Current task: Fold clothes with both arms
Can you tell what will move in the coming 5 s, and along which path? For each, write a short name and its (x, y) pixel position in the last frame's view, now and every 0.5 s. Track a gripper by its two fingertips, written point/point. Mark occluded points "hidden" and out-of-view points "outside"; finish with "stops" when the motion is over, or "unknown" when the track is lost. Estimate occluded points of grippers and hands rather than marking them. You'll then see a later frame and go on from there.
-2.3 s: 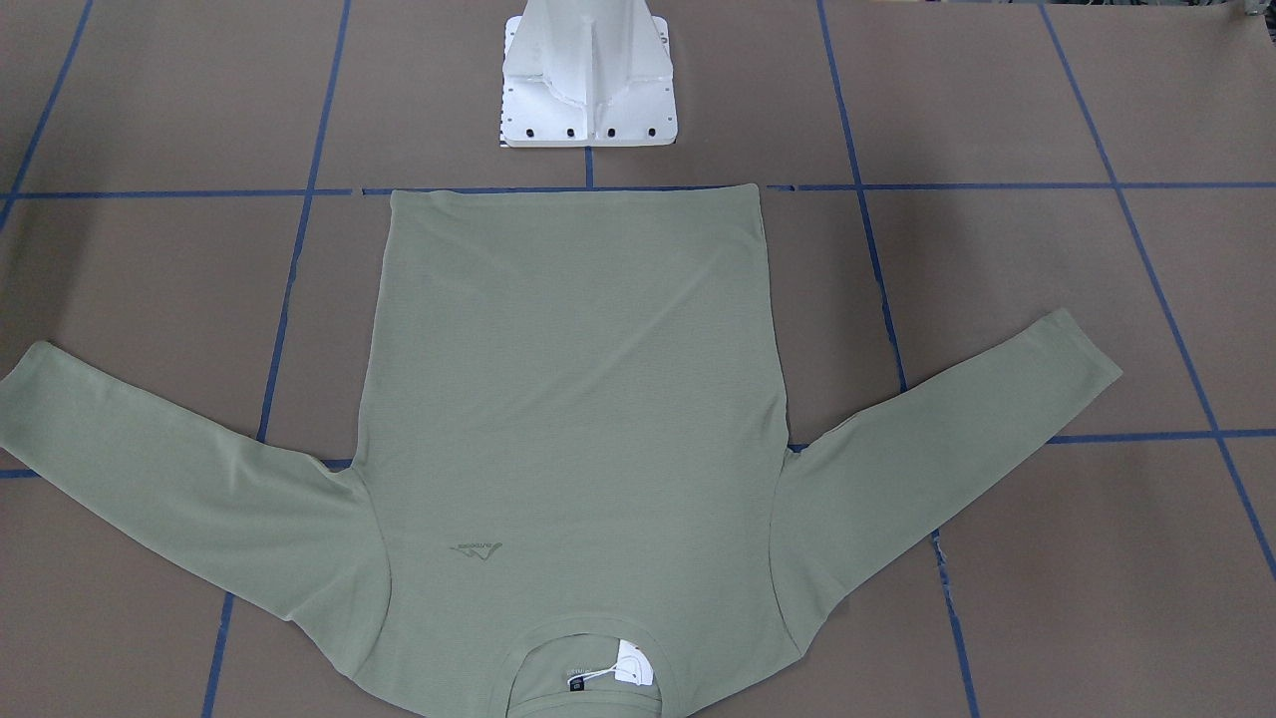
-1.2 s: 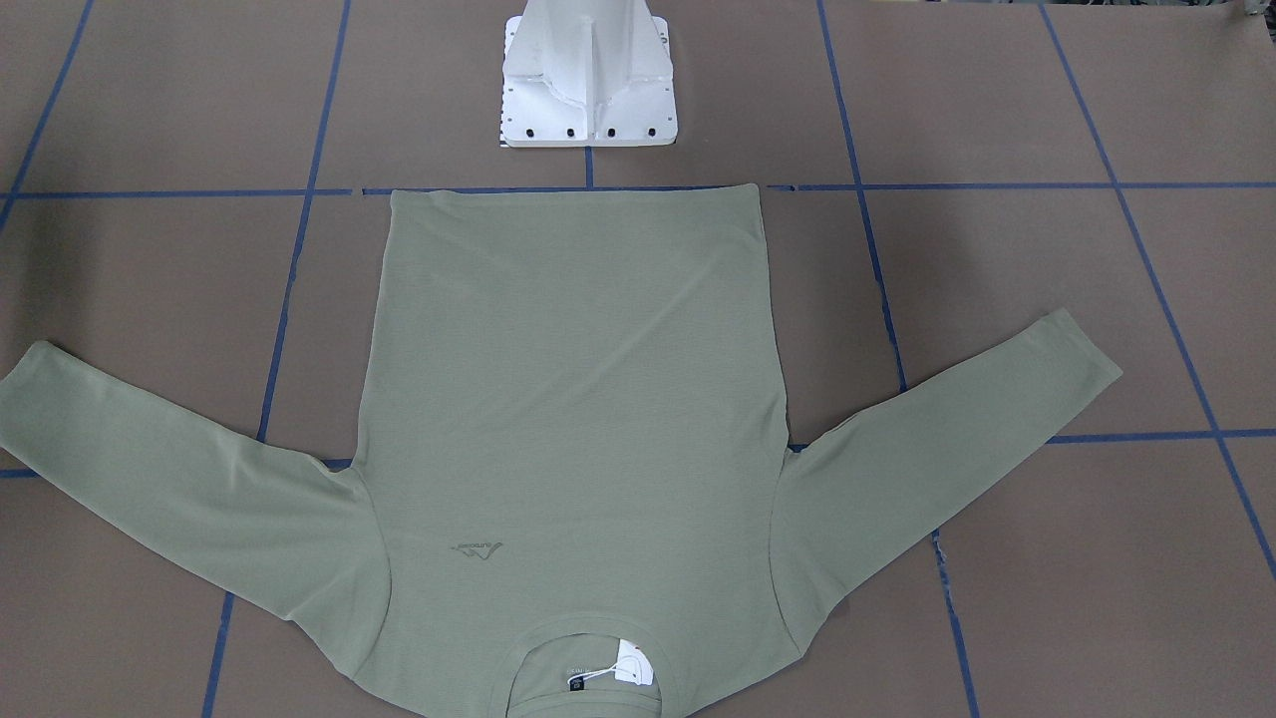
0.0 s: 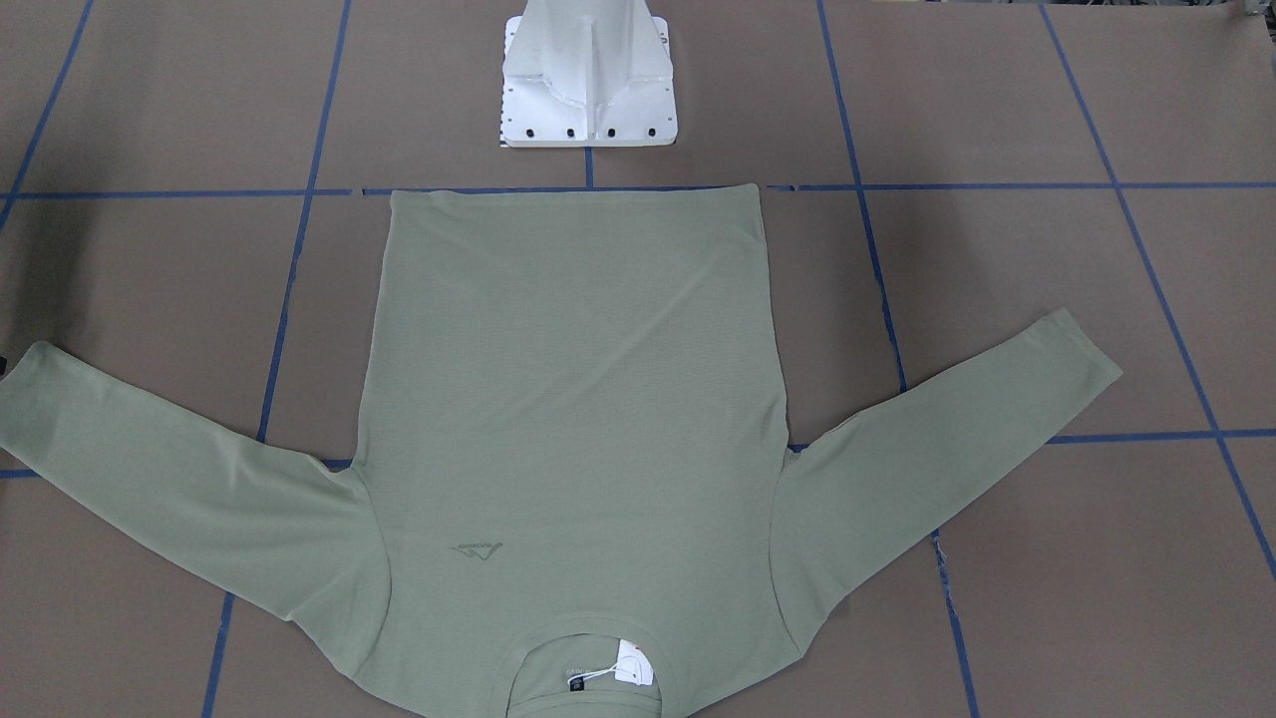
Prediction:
olive green long-sleeve shirt: (568, 465) (568, 465) (568, 465) (569, 465) (571, 466) (574, 467) (607, 465) (624, 466) (632, 467) stops
robot's right gripper: (2, 369)/outside (25, 374)/outside (39, 375)/outside (25, 383)/outside (23, 388)/(20, 389) (55, 413)/(51, 414) (239, 460)/(236, 461) (514, 445)/(510, 447) (679, 427)/(675, 429) (722, 405)/(719, 406) (741, 399)/(738, 400)

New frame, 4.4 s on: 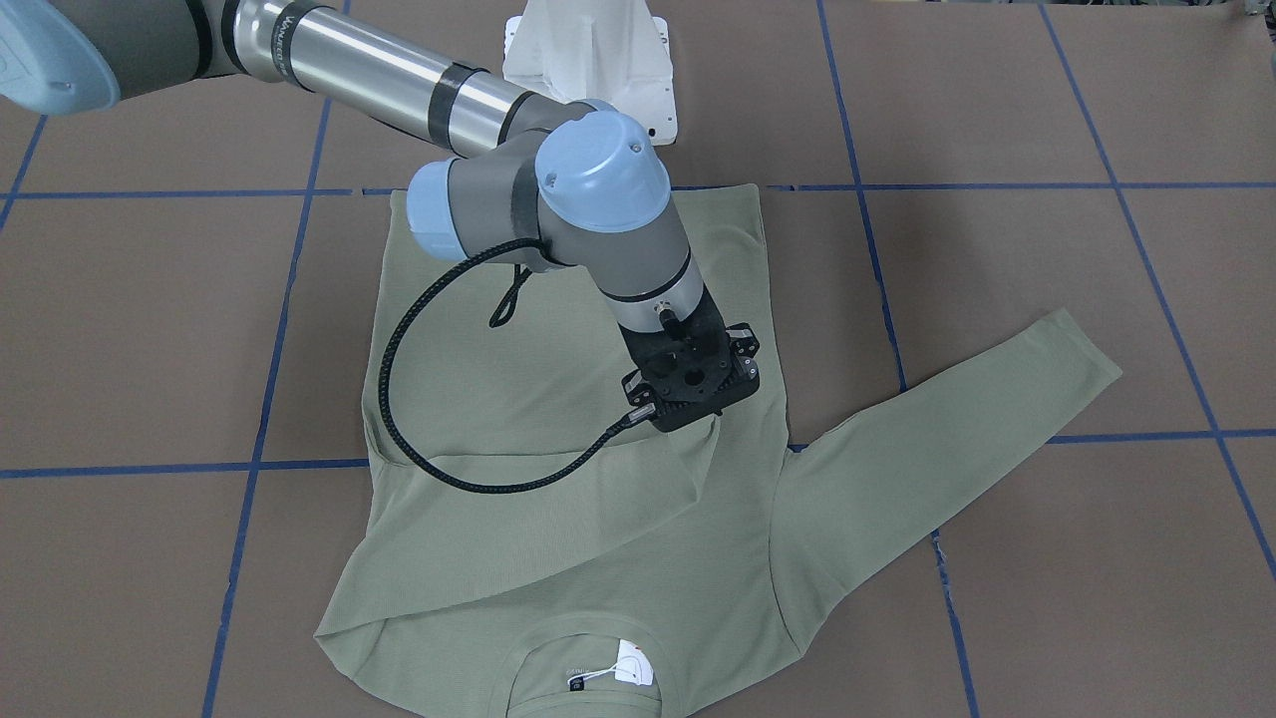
robot's left gripper: outside outside outside outside outside/(1210, 313) (1178, 317)/(1115, 312) (1108, 323)/(1052, 332) (1109, 332)/(1054, 345) stops
robot's right gripper: (711, 413)/(707, 414) (741, 397)/(738, 399) (768, 392)/(752, 399) (832, 360)/(768, 384) (742, 367)/(662, 385) (541, 384)/(456, 390) (348, 362)/(256, 372) (314, 356)/(221, 369) stops

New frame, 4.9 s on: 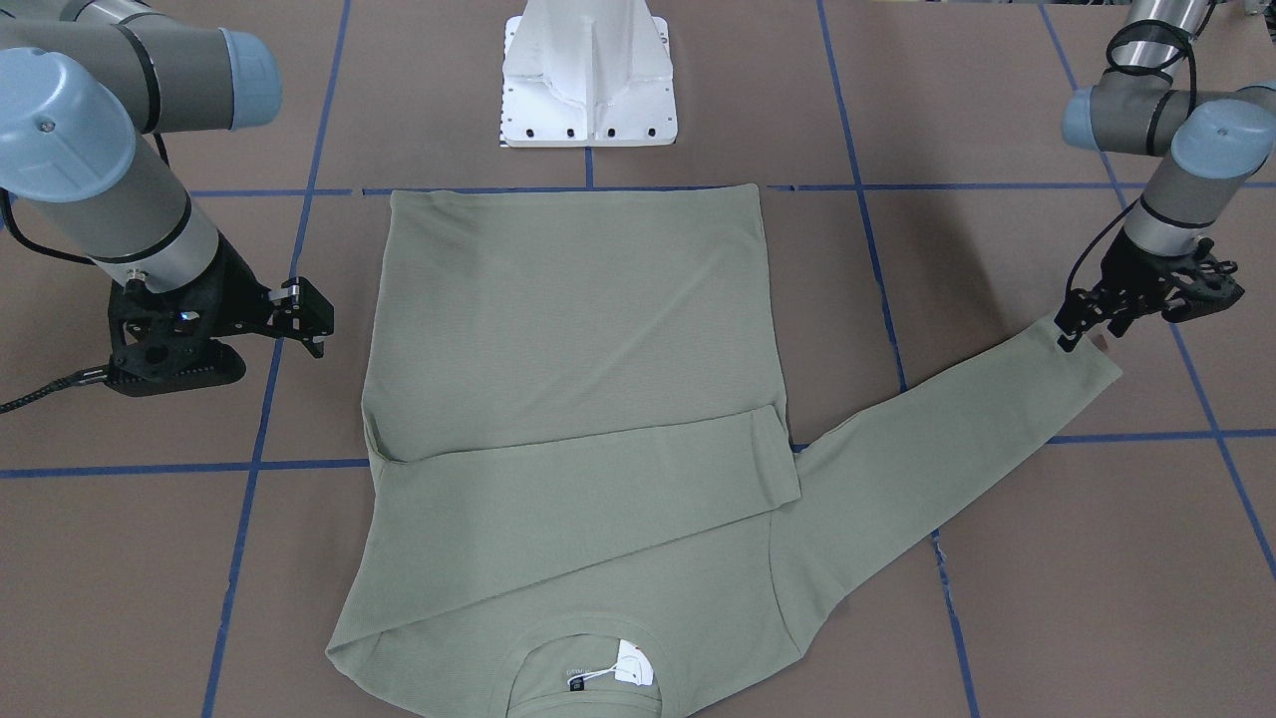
olive green long-sleeve shirt: (638, 467) (638, 467) (638, 467) (638, 467) (629, 467) (619, 467) (605, 465) (583, 461) (576, 459) stops
robot's left gripper: (1109, 335)/(1062, 348) (1104, 335)/(1058, 347) (1089, 342)/(1067, 348) (1076, 344)/(1074, 344) (1055, 340)/(1054, 341) (977, 379)/(975, 380) (831, 414)/(829, 414) (592, 339)/(590, 340) (503, 339)/(501, 340) (467, 355)/(464, 355) (445, 333)/(399, 340)
robot's right gripper: (317, 350)/(225, 363) (314, 351)/(222, 364) (310, 351)/(217, 364) (303, 352)/(210, 364) (278, 345)/(185, 356) (210, 328)/(118, 333) (144, 318)/(51, 324) (132, 312)/(40, 318) (134, 311)/(42, 317) stops

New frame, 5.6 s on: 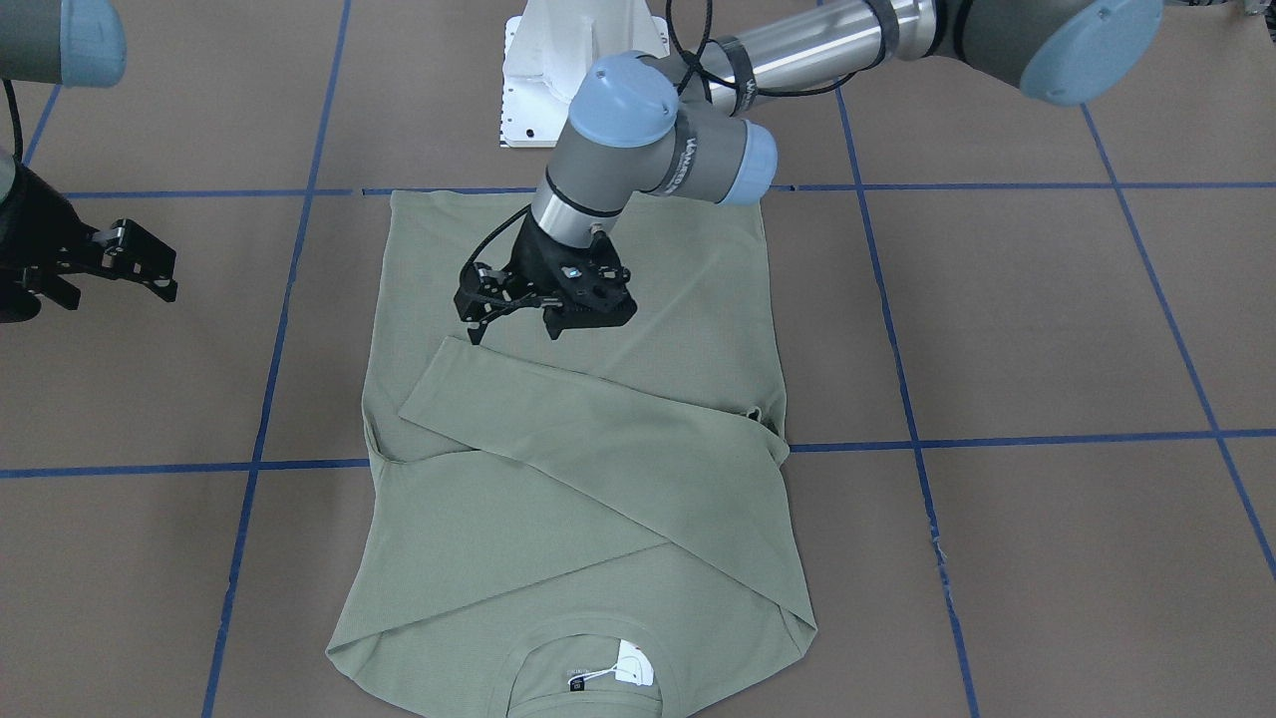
robot's left gripper: (546, 335)/(474, 339) (692, 278)/(621, 271) (799, 227)/(728, 214) (811, 219)/(740, 206) (809, 218)/(738, 205) (809, 219)/(738, 205) (809, 219)/(738, 205) (810, 219)/(738, 206) (827, 228)/(758, 220) (824, 215)/(761, 218) (779, 187)/(722, 194)
robot's right gripper: (172, 294)/(82, 302) (298, 261)/(220, 265) (397, 227)/(329, 227) (432, 207)/(369, 206) (432, 209)/(370, 207) (432, 209)/(371, 207) (425, 210)/(379, 208) (407, 210)/(401, 210) (413, 199)/(411, 199) (424, 189)/(422, 189) (426, 189)/(424, 190)

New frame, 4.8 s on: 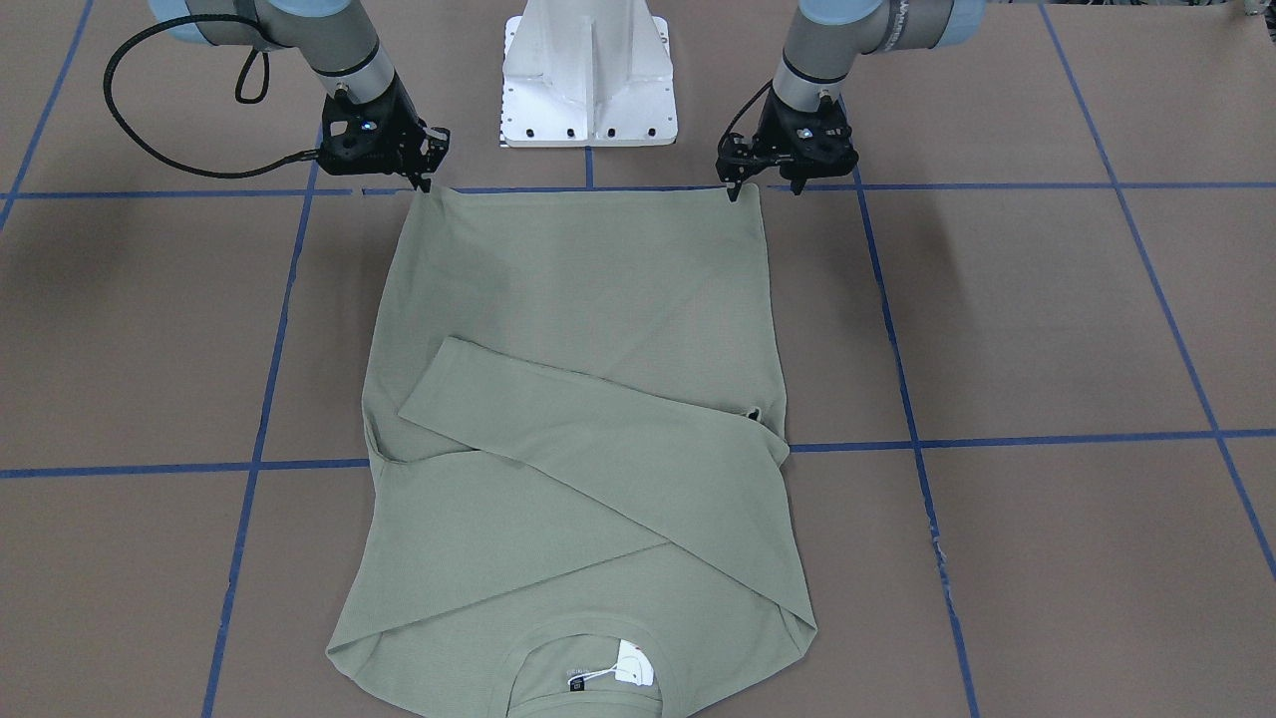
olive green long-sleeve shirt: (572, 459) (572, 459) (572, 459) (572, 459) (572, 459) (572, 459) (569, 409) (565, 348) (564, 364) (564, 389) (564, 412)
robot's left gripper: (792, 194)/(734, 199) (774, 189)/(718, 196) (770, 193)/(721, 199) (771, 197)/(726, 203) (761, 201)/(738, 204) (745, 198)/(743, 198) (745, 158)/(743, 158) (734, 78)/(733, 78) (724, 57)/(722, 57) (752, 120)/(750, 120) (788, 248)/(785, 248)
robot's right gripper: (425, 189)/(423, 189) (426, 190)/(424, 190) (426, 190)/(424, 190) (425, 190)/(423, 190) (425, 189)/(423, 189) (424, 188)/(422, 188) (395, 164)/(393, 164) (364, 86)/(362, 87) (352, 92)/(349, 92) (324, 184)/(322, 184) (341, 304)/(338, 304)

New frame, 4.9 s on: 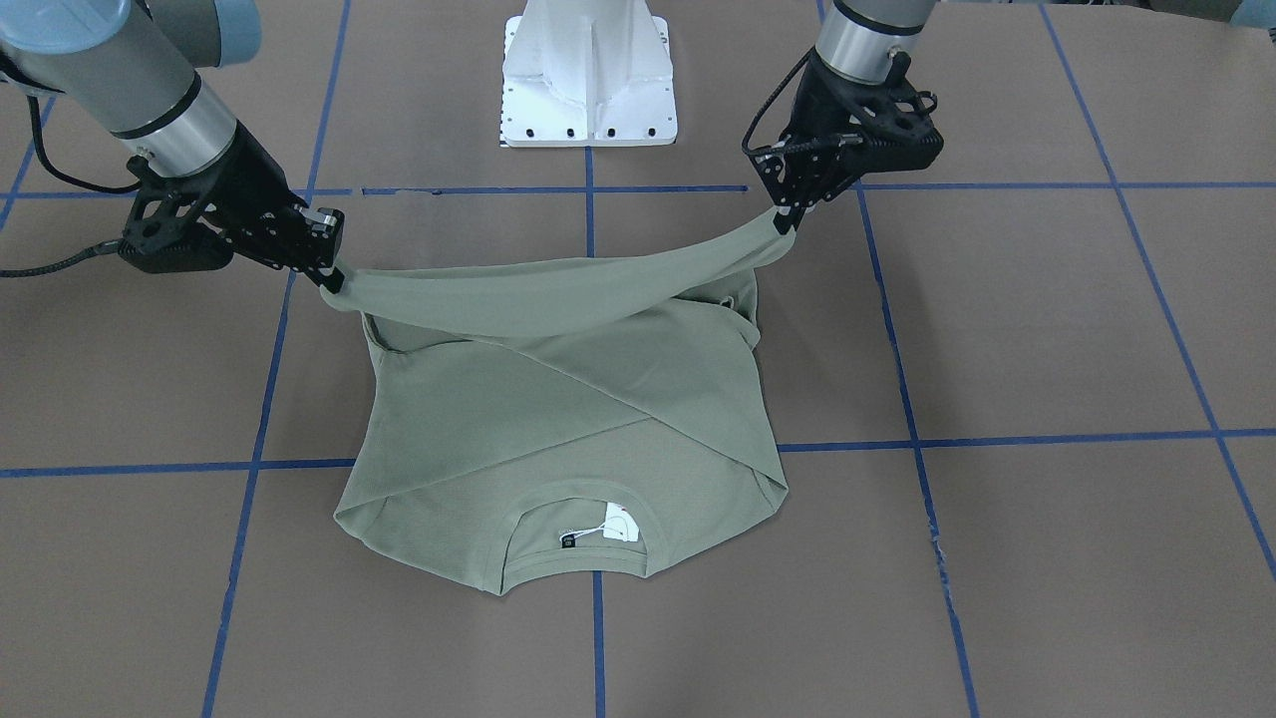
robot's left gripper: (783, 228)/(781, 228) (794, 358)/(792, 358) (799, 429)/(796, 430) (816, 466)/(814, 467) (803, 471)/(801, 471) (793, 473)/(790, 473) (835, 471)/(777, 485) stops
robot's right gripper: (337, 284)/(335, 284) (347, 416)/(344, 416) (353, 484)/(351, 484) (333, 507)/(330, 507) (346, 511)/(343, 511) (355, 510)/(344, 508) (377, 498)/(315, 492) (375, 381)/(305, 380) (392, 345)/(325, 344) (402, 335)/(344, 335) (376, 327)/(371, 328)

